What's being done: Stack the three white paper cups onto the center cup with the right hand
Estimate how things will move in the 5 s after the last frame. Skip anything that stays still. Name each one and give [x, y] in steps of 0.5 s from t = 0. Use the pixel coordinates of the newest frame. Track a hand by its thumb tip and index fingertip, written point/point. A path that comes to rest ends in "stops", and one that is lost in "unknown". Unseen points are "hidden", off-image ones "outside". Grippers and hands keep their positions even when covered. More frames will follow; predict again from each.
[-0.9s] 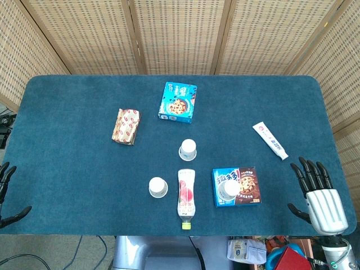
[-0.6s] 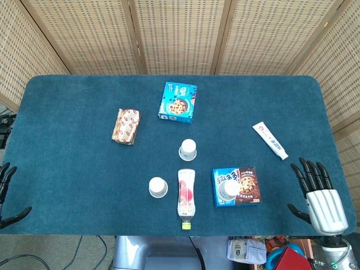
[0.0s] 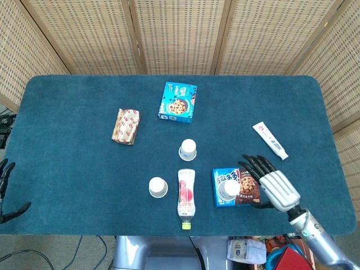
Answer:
white paper cup: [229, 190] [229, 190] [228, 190] [220, 183] [203, 166] [183, 149] [178, 143] [184, 143] [187, 147] stops
left robot hand: [31, 202]/[15, 163] [33, 200]/[17, 161] [32, 200]/[17, 160] [32, 200]/[17, 160] [31, 199]/[15, 159] [29, 196]/[11, 156] stops
right robot hand: [250, 203]/[238, 162] [235, 204]/[220, 169] [232, 200]/[222, 178] [224, 192]/[216, 172] [206, 175]/[198, 155] [186, 157]/[179, 138] [178, 150]/[173, 132] [185, 150]/[178, 133] [187, 159]/[171, 126] [168, 191]/[143, 162] [161, 197]/[137, 172]

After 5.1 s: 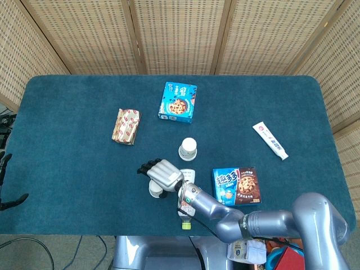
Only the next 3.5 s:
white paper cup: [158, 187] [158, 187] [158, 180] [172, 149] [186, 141] [187, 143] [188, 147] [188, 147]
right robot hand: [160, 197]/[137, 172] [161, 195]/[148, 180] [160, 187]/[149, 172] [174, 158]/[166, 140] [187, 149]/[182, 130] [188, 150]/[183, 132] [190, 155]/[177, 116] [236, 166]/[224, 127]

